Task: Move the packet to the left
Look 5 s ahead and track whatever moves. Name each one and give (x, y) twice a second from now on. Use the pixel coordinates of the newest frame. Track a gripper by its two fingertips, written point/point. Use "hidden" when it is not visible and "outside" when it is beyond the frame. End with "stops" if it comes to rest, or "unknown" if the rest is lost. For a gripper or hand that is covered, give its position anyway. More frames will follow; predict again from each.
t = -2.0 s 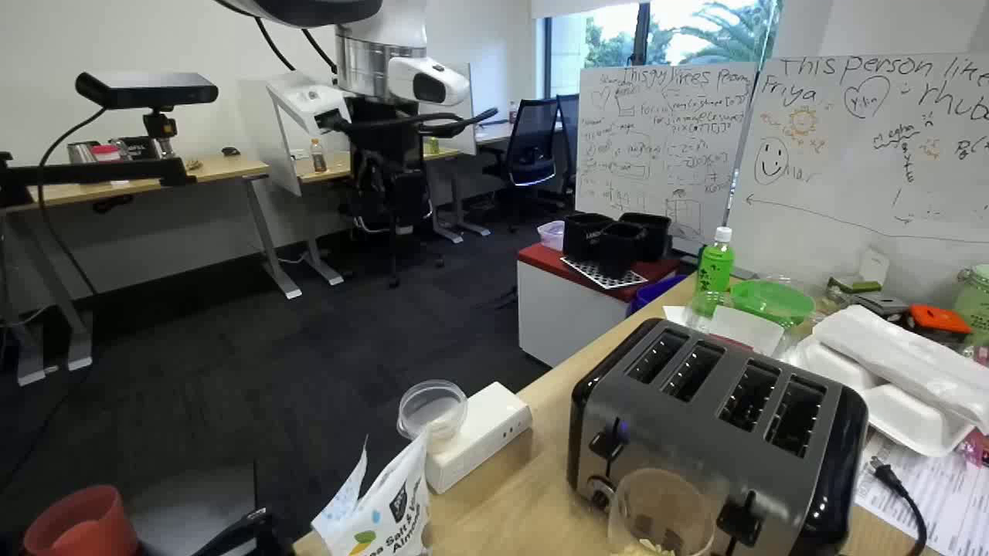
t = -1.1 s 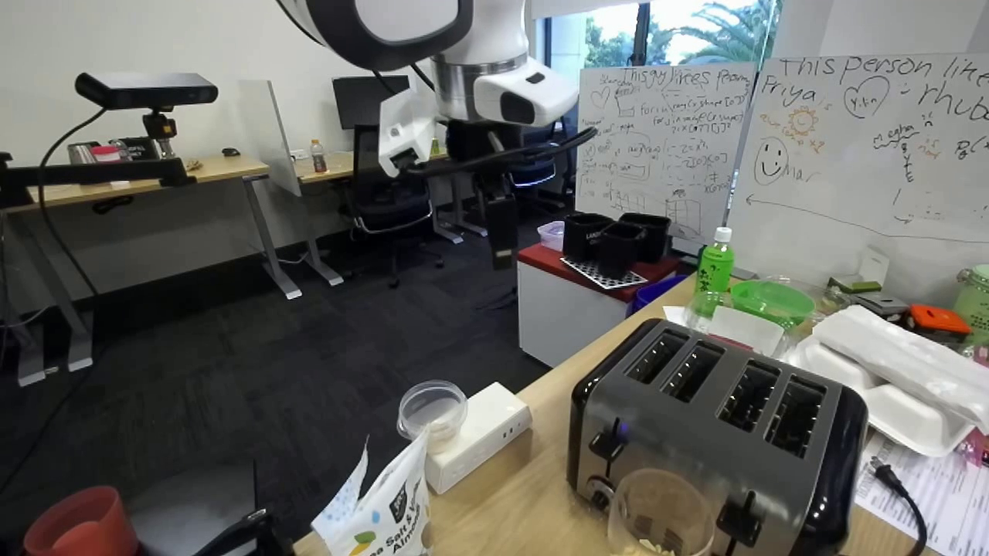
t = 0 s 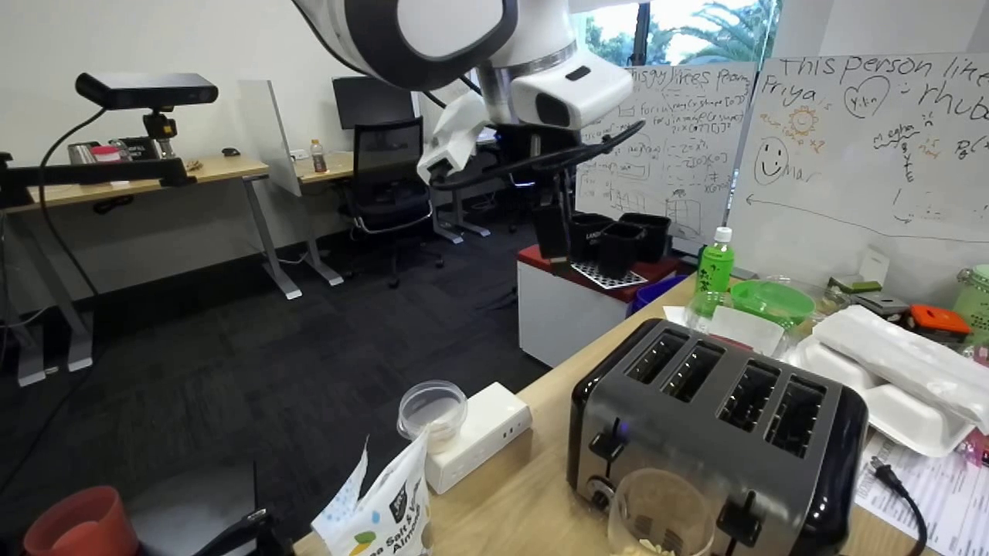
black two-finger robot gripper: (558, 266)/(562, 235) (745, 340)/(754, 280) (835, 403)/(866, 331) (905, 460)/(957, 379) (921, 490)/(977, 406) outside outside outside outside outside outside

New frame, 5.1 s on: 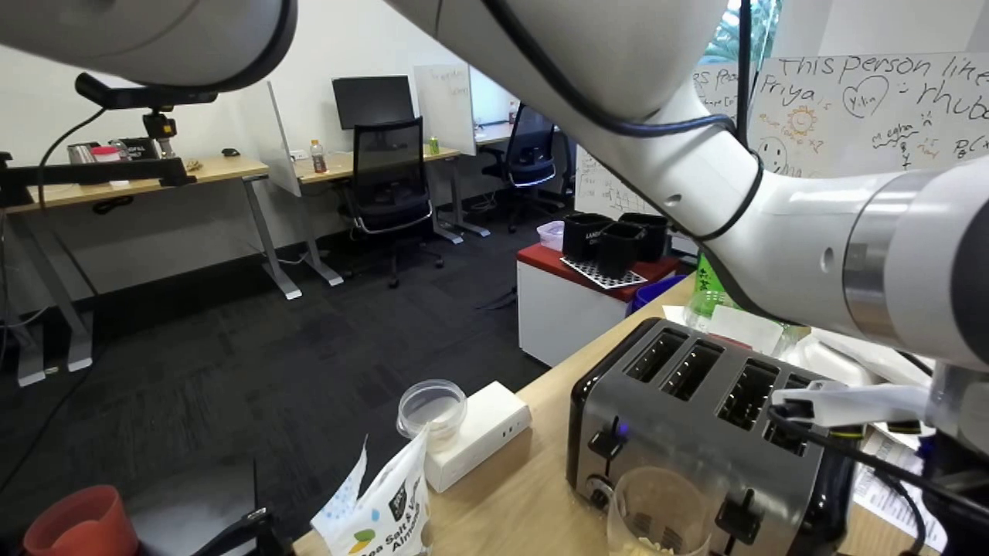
white cylindrical snack packet with foil top: hidden hidden hidden hidden hidden (980, 371) (846, 324) (806, 306) (773, 272) (708, 288) (641, 313)
black two-finger robot gripper: outside outside outside outside outside outside (814, 304)/(822, 247) (813, 299)/(820, 243) (791, 251)/(794, 205) (730, 265)/(737, 219) (665, 292)/(676, 244)

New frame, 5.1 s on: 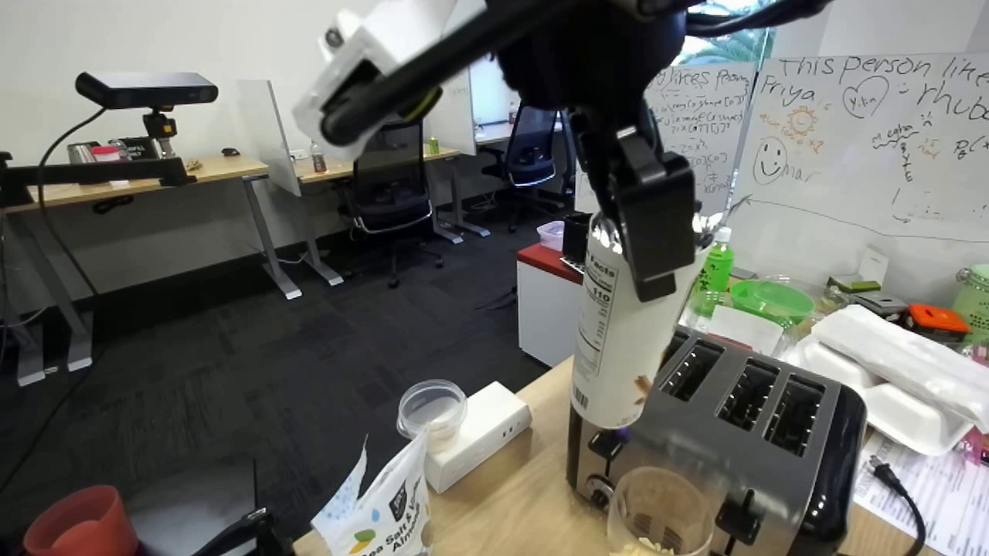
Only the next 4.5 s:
white cylindrical snack packet with foil top: (632, 317) (581, 370) (516, 406) (510, 408) (504, 409) (520, 432) (531, 445) (540, 455) stops
black two-finger robot gripper: (657, 295)/(668, 247) (603, 346)/(616, 295) (535, 371)/(553, 321) (528, 375)/(537, 334) (522, 380)/(521, 347) (540, 405)/(528, 373) (555, 418)/(536, 387) (578, 423)/(538, 385) (601, 387)/(539, 343) (604, 352)/(542, 310)

